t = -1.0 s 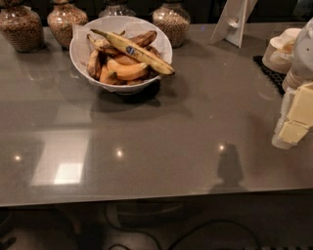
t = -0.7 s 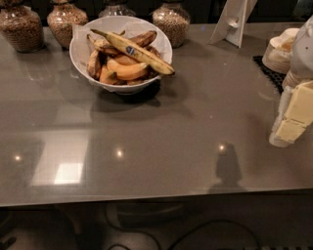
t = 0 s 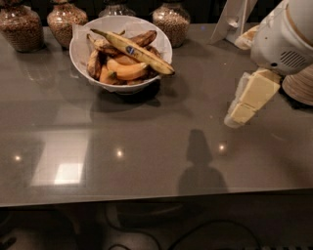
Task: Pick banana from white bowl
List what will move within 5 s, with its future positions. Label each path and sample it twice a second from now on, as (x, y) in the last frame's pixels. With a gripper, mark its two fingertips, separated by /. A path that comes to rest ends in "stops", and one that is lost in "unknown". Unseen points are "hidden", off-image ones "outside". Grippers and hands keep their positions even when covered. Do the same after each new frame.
robot gripper with cream fingers: (236, 126)/(229, 123) (210, 106)/(205, 102) (185, 85)/(180, 81) (179, 83)/(174, 78) (156, 70)/(153, 65) (138, 60)/(136, 54) (136, 58)/(135, 51) (135, 57)/(134, 48) (130, 56)/(133, 44) (128, 59)/(133, 45) (129, 62)/(135, 47)

